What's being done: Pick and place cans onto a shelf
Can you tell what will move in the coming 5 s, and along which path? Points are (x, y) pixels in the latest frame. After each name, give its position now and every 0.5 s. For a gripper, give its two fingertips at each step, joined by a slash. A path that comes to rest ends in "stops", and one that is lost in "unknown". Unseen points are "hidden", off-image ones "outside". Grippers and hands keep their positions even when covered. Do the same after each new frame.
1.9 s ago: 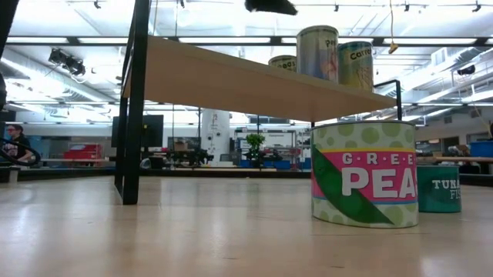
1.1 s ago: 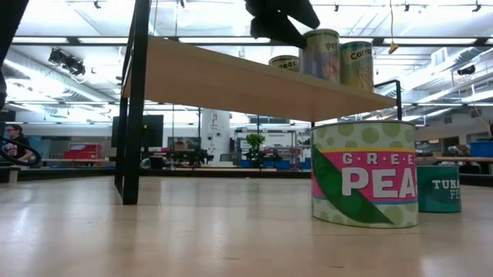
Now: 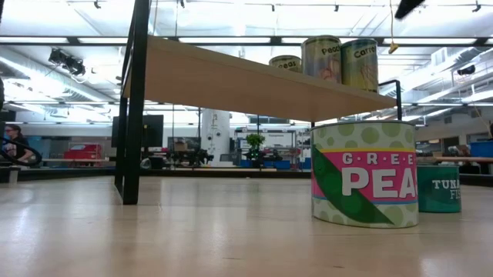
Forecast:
robot's left gripper: outside (259, 3)/outside (257, 6)/outside (258, 2)/outside (251, 0)/outside outside outside outside outside outside outside
robot's right gripper: (405, 2)/(398, 19) (390, 58)/(382, 65) (375, 67)/(369, 72) (384, 54)/(376, 69) outside/(450, 52) outside outside outside outside outside outside

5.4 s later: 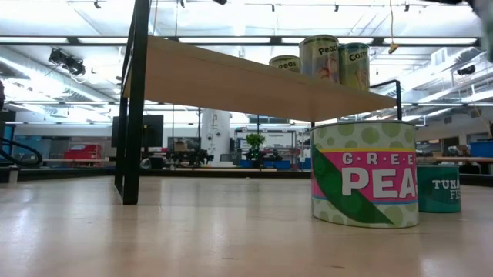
mixed vegetables can: (490, 23) (396, 3) hidden (267, 18) (280, 42) (280, 52) (280, 54) (280, 54) (282, 57) stops
robot's left gripper: (223, 6)/outside (208, 8)/outside outside outside stops
robot's right gripper: outside outside outside outside/(264, 9) (279, 35)/(270, 49) (281, 45)/(271, 61) (286, 34)/(276, 52) (250, 28)/(243, 40) (267, 50)/(261, 56) (276, 55)/(271, 60) outside/(261, 16)

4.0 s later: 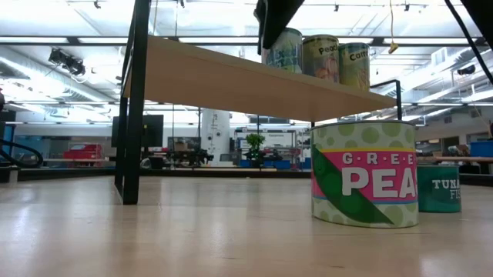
robot's right gripper: (267, 50)/(261, 56) (276, 55)/(271, 60) outside/(261, 16) outside outside/(366, 25) outside/(468, 109) outside outside outside outside (405, 36)/(379, 70)

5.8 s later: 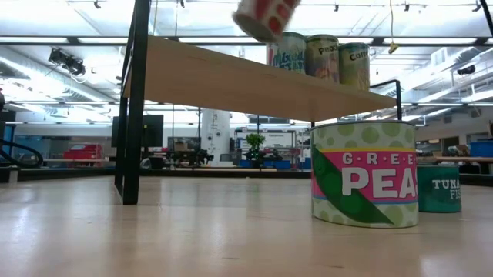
red and white tomato can: (267, 13) (263, 26) (260, 39) (256, 52) stops
robot's right gripper: outside/(255, 20) (238, 6)/(233, 26) (240, 37)/(231, 52) (242, 53)/(234, 63) (236, 42)/(231, 51) outside/(261, 8) outside/(324, 29) (430, 110)/(370, 134) (431, 91)/(349, 122) (390, 93)/(310, 118) (388, 158)/(311, 160)

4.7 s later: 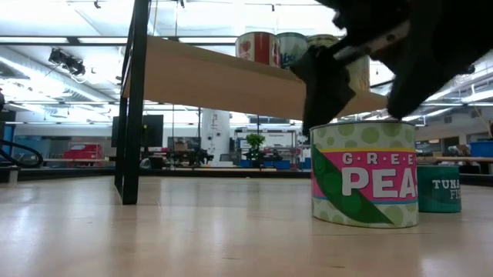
mixed vegetables can: (288, 59) (288, 59) (288, 59) (288, 59) (288, 59) (288, 59) (288, 59) (293, 58) (292, 58) (295, 56) (307, 52)
green peas can with pink band: (364, 174) (360, 173) (337, 55) (278, 6) (260, 4) (253, 8) (242, 55) (246, 64) (243, 57) (247, 58) hidden
robot's left gripper: outside (177, 1)/outside (178, 0)/outside (178, 0)/outside (190, 6)/outside (207, 27)/(202, 2) (208, 30)/(204, 7) (193, 41)/(189, 21) (166, 39)/(163, 25) (164, 35)/(162, 21) (162, 30)/(160, 15)
robot's right gripper: (397, 117)/(311, 136) (391, 171)/(319, 172) (371, 56)/(322, 90) outside outside outside/(253, 12) (235, 51)/(240, 58) (241, 64)/(243, 71) (239, 58)/(242, 66) (245, 61)/(246, 69) (250, 65)/(250, 73)

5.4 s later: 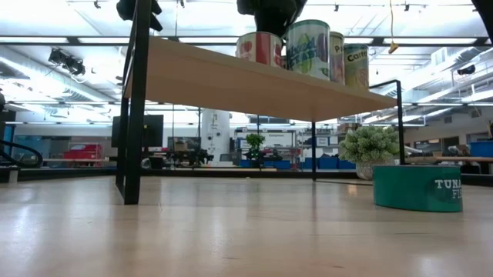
robot's right gripper: (249, 66)/(250, 74) (254, 68)/(254, 77) (255, 68)/(255, 77) (254, 62)/(253, 74) (240, 30)/(245, 41) (257, 53)/(268, 60) (272, 73)/(282, 77) (275, 74)/(285, 78) (275, 72)/(283, 76) (267, 69)/(274, 73) (269, 67)/(275, 72)

